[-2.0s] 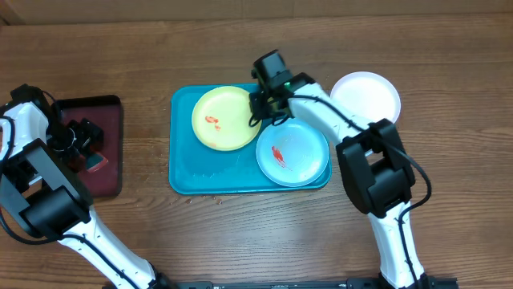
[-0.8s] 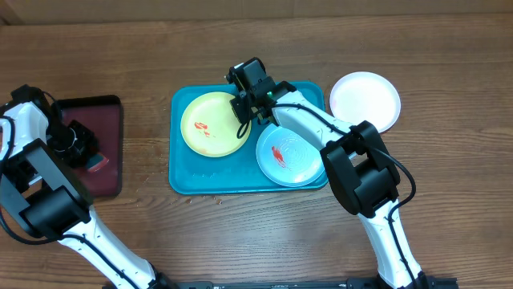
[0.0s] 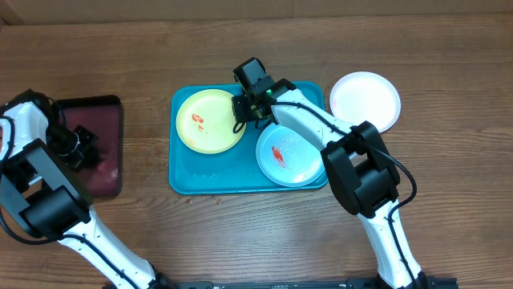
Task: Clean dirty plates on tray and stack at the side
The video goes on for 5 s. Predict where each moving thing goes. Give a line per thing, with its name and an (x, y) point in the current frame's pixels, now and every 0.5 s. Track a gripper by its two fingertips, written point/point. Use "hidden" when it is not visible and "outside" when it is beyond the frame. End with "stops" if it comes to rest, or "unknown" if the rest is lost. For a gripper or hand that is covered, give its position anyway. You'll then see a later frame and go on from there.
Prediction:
red and dark sponge: (91, 161) (94, 159) (91, 159) (90, 158) (91, 159) (91, 157) (89, 154) (86, 151) (86, 152) (103, 143) (129, 133)
dark red tray: (84, 148) (84, 148) (84, 148) (84, 148) (84, 148) (84, 148) (84, 148) (84, 148) (84, 148) (84, 148) (101, 142)
robot's left gripper: (101, 163)/(102, 163) (75, 167)/(95, 144) (77, 156)/(85, 148) (72, 160)/(89, 142) (78, 175)/(103, 147) (89, 161)/(99, 150) (81, 160)/(95, 145) (83, 149)/(83, 149) (85, 150)/(86, 150) (106, 143)/(106, 143) (151, 122)/(151, 122)

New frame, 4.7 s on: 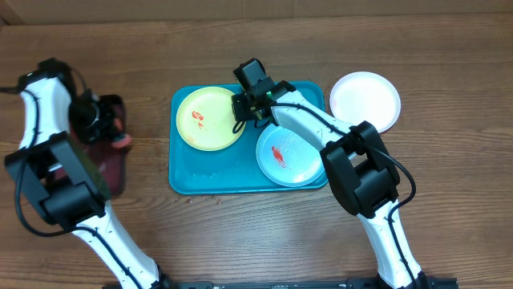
red and dark sponge: (119, 136) (135, 131) (149, 126) (160, 117) (200, 113) (210, 117) (213, 121) (206, 125) (196, 129) stops
dark red tray: (88, 147) (110, 139) (127, 132) stops
robot's left gripper: (122, 135)/(123, 135) (161, 120)/(161, 120) (144, 123)/(144, 123) (164, 114)/(164, 113) (204, 105)/(205, 105) (215, 110)/(215, 110) (213, 116)/(213, 116) (198, 125)/(199, 125) (193, 120)/(210, 117) (195, 116)/(204, 115) (202, 119)/(202, 119)

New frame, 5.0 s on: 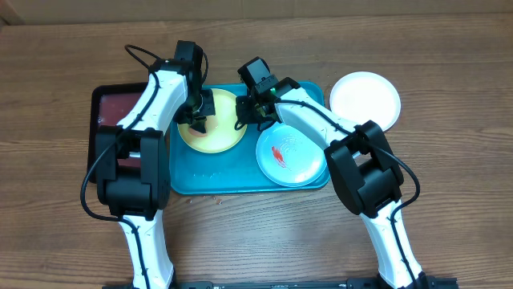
red and dark sponge: (198, 127) (206, 124) (193, 127) (198, 131) (213, 135) (218, 130) (221, 123) (207, 119) (204, 117) (212, 131) (197, 119)
robot's left gripper: (202, 119)/(202, 119) (213, 115)/(213, 115) (183, 120)/(183, 120) (207, 113)/(208, 113) (219, 127)/(220, 127) (195, 107)/(195, 107) (227, 118)/(227, 118) (200, 125)/(201, 125) (211, 104)/(211, 104) (217, 132)/(218, 132) (188, 115)/(189, 115)

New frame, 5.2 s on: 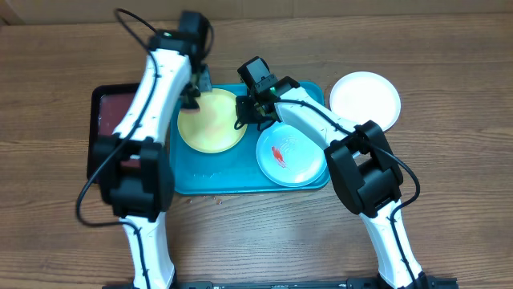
yellow plate: (212, 120) (229, 103) (222, 95) (222, 93) (257, 88) (333, 85) (367, 99) (366, 103) stops
red and dark sponge: (190, 105) (139, 104) (125, 120) (126, 122) (127, 124) (127, 124) (127, 124) (127, 120) (135, 135) (144, 133) (124, 103)
robot's left gripper: (185, 91)/(185, 91) (133, 97)/(133, 97) (120, 111)/(120, 111) (121, 114)/(121, 114) (121, 115)/(121, 114) (121, 113)/(121, 113) (121, 113)/(121, 113) (121, 110)/(121, 109) (129, 127)/(129, 127) (140, 126)/(140, 126) (118, 94)/(118, 94)
robot's right gripper: (248, 115)/(248, 115) (260, 87)/(260, 87) (240, 80)/(240, 80) (238, 72)/(238, 72) (291, 71)/(291, 71) (393, 79)/(393, 79) (402, 98)/(409, 101) (383, 96)/(396, 102) (331, 89)/(345, 91) (303, 96)/(317, 96) (303, 121)/(317, 117)

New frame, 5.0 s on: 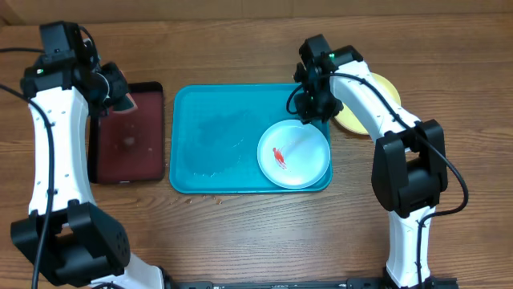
light blue plate: (293, 154) (293, 154) (280, 149) (263, 144) (255, 138) (252, 132) (244, 124) (239, 120) (234, 122) stops
red and dark sponge: (124, 103) (141, 128) (144, 134) (144, 135) (144, 135) (144, 134) (142, 131) (139, 136) (131, 130) (133, 134) (137, 127)
robot's left gripper: (118, 94)/(118, 94) (140, 128)/(140, 128) (140, 127)/(140, 127) (140, 128)/(141, 128) (141, 128)/(141, 128) (140, 128)/(141, 128) (138, 124)/(138, 123) (132, 130)/(132, 130) (128, 124)/(128, 124) (132, 129)/(132, 128) (125, 139)/(125, 139)
robot's right gripper: (303, 121)/(317, 117) (308, 124)/(322, 119) (313, 135)/(318, 132) (279, 124)/(287, 122) (291, 138)/(299, 137) (283, 126)/(283, 126) (278, 122)/(278, 122) (271, 119)/(271, 119) (267, 120)/(267, 120) stops

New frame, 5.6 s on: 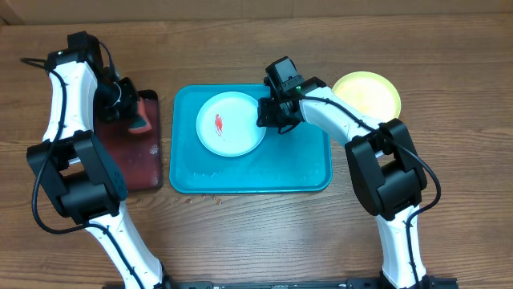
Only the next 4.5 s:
red and dark sponge: (141, 118) (131, 128) (136, 121) (173, 112) (226, 110) (230, 128) (209, 129) (223, 120) stops
robot's left gripper: (138, 114)/(138, 114) (133, 121)/(133, 121) (122, 109)/(122, 109) (184, 100)/(185, 99) (227, 105)/(227, 105) (229, 121)/(230, 121) (207, 120)/(208, 120) (230, 116)/(230, 116) (221, 132)/(222, 132) (216, 113)/(217, 113)

